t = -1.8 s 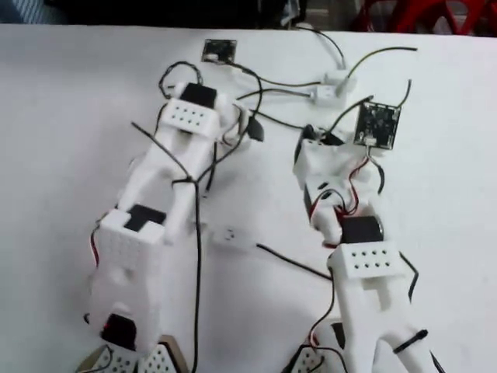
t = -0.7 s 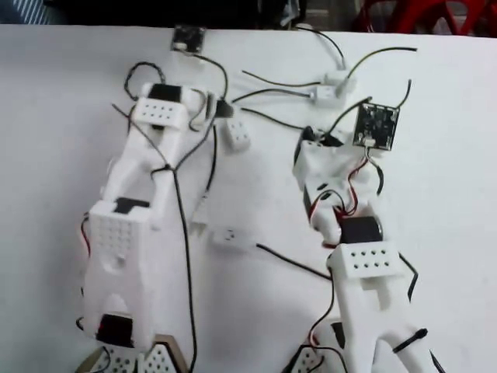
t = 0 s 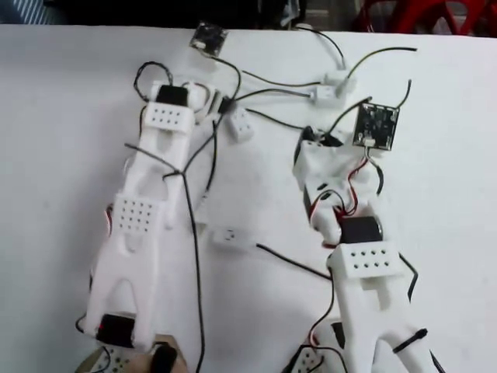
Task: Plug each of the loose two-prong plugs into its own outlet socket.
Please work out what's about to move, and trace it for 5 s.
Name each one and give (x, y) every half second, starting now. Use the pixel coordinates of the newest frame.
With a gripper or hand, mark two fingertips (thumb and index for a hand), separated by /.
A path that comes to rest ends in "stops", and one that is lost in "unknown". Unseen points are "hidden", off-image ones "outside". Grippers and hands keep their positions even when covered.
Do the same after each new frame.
white two-prong plug with black cord: (200, 218) (200, 218) (186, 232) stops
white two-prong plug with black cord: (322, 143) (322, 143) (322, 143) (322, 143) (322, 143) (322, 143) (322, 143) (316, 141) (276, 103) (257, 97) (250, 102)
left gripper: (232, 108)/(208, 104) (231, 111)/(208, 102) (214, 139)/(194, 117) (196, 103)/(179, 97) (216, 110)/(197, 101) (221, 127)/(207, 114) (220, 138)/(206, 123) (193, 106)/(175, 91) (130, 68)/(99, 62) (110, 66)/(82, 64) (100, 66)/(71, 64)
right gripper: (308, 127)/(324, 132) (308, 127)/(324, 132) (308, 127)/(324, 132) (308, 127)/(324, 132) (308, 127)/(324, 132) (308, 127)/(324, 132) (308, 127)/(324, 132) (304, 124)/(321, 130) (268, 103)/(283, 101) (249, 105)/(264, 99) (244, 110)/(259, 105)
human hand: (137, 357)/(164, 339) (151, 365)/(172, 364) outside (127, 326)/(158, 336) (159, 339)/(189, 340) outside outside outside outside outside outside

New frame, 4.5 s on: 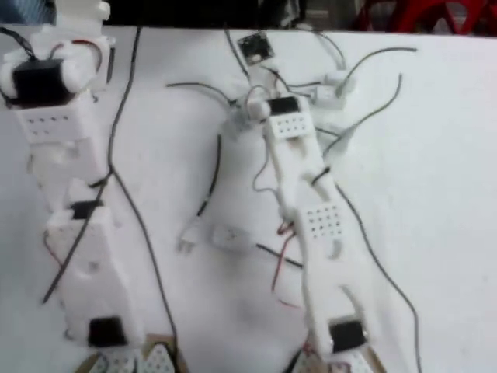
white multi-outlet socket with black cord: (238, 127) (234, 131) (229, 134) (228, 134) (228, 134) (228, 134) (228, 134) (223, 134) hidden hidden hidden
white two-prong plug with black cord: (189, 235) (189, 235) (189, 235) (189, 235) (189, 235) (189, 235) (189, 235) (189, 235) (188, 241) (188, 248) (188, 248)
left gripper: (110, 66)/(82, 64) (100, 66)/(71, 64) (91, 67)/(62, 66) (127, 81)/(95, 75) (204, 112)/(174, 99) (229, 126)/(200, 112) (239, 135)/(211, 121) (234, 138)/(214, 125) (205, 134)/(190, 121) (179, 132)/(165, 118) (173, 137)/(158, 121)
right gripper: (249, 105)/(264, 99) (244, 110)/(259, 105) (248, 107)/(264, 107) (281, 91)/(298, 93) (306, 80)/(324, 83) (325, 87)/(342, 90) (342, 99)/(360, 102) (349, 107)/(367, 110) (350, 109)/(368, 112) (347, 113)/(365, 116) (324, 122)/(342, 123)

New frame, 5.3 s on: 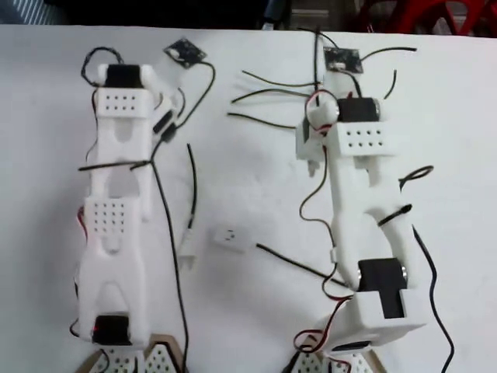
white two-prong plug with black cord: hidden hidden hidden hidden (223, 164) (203, 175) (170, 194) stops
left gripper: (170, 141)/(155, 123) (171, 162)/(155, 142) (185, 198)/(169, 180) (183, 198)/(164, 176) (143, 182)/(115, 172) (113, 190)/(81, 190) (102, 211)/(71, 215) stops
right gripper: (311, 127)/(328, 127) (302, 137)/(319, 135) (303, 142)/(320, 140) (295, 147)/(313, 145) (246, 163)/(261, 156) (196, 183)/(211, 173) (162, 199)/(176, 189) (156, 201)/(172, 190) (157, 201)/(173, 190) stops

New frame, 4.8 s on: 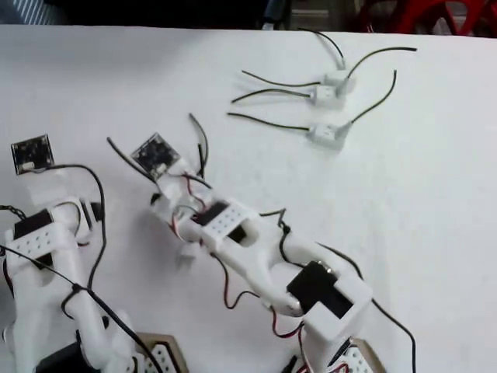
white two-prong plug with black cord: (188, 248) (188, 248) (188, 248) (188, 248) (188, 248) (188, 248) (187, 248) (184, 246) (181, 244) (200, 227) (263, 210)
white two-prong plug with black cord: (168, 195) (170, 194) (196, 169) (199, 169) (197, 159) hidden (207, 157) (207, 157) (207, 157) hidden (207, 157)
right gripper: (159, 200)/(175, 190) (162, 201)/(177, 190) (189, 176)/(203, 164) (193, 178)/(207, 167) (190, 166)/(206, 157) (175, 179)/(199, 167) (183, 243)/(205, 229) (177, 243)/(199, 232) (172, 243)/(192, 236) (192, 225)/(209, 219) (255, 210)/(270, 202)

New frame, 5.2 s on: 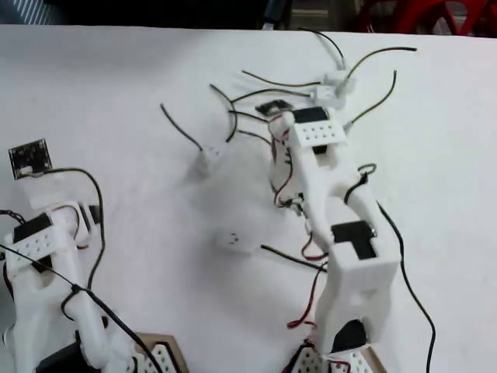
white two-prong plug with black cord: (298, 204) (296, 213) (296, 213) (297, 214) (299, 218) (300, 220) (302, 220) (305, 209) (290, 182) (240, 188) (203, 217)
left gripper: (101, 214)/(70, 218) (101, 214)/(70, 218) (101, 214)/(70, 218) (101, 214)/(70, 218) (101, 214)/(70, 218) (101, 214)/(70, 218) (101, 214)/(70, 218) (102, 211)/(70, 215) (111, 192)/(72, 195) (142, 162)/(96, 165) (180, 163)/(137, 156)
right gripper: (290, 206)/(305, 197) (288, 215)/(303, 206) (288, 214)/(303, 205) (289, 215)/(304, 206) (290, 219)/(306, 211) (292, 224)/(308, 214) (294, 224)/(310, 214) (298, 213)/(314, 204) (281, 183)/(299, 176) (230, 189)/(248, 182) (195, 215)/(211, 206)

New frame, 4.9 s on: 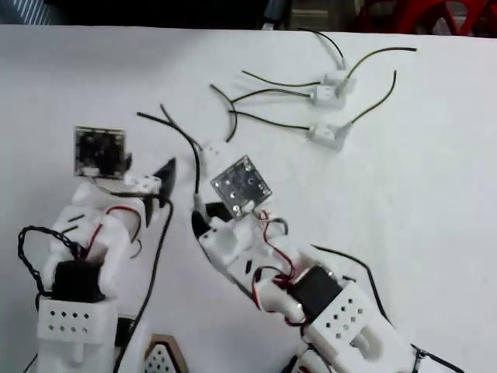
white two-prong plug with black cord: (202, 215) (206, 226) (241, 211) (296, 177) (352, 143) (374, 130) stops
white outlet socket with black cord: hidden hidden hidden hidden (237, 241) (233, 227) (230, 214) (230, 214) (229, 212) (224, 203) (217, 202)
left gripper: (174, 159)/(130, 154) (204, 179)/(166, 166) (220, 202)/(192, 183) (227, 226)/(211, 203) (234, 251)/(229, 223) (235, 243)/(232, 216) (238, 227)/(228, 200) (244, 234)/(230, 200) (241, 239)/(229, 201) (232, 216)/(219, 184) (227, 207)/(214, 174)
right gripper: (195, 212)/(210, 204) (197, 224)/(212, 213) (231, 209)/(246, 200) (287, 175)/(302, 174) (343, 140)/(357, 147) (366, 127)/(380, 137) stops

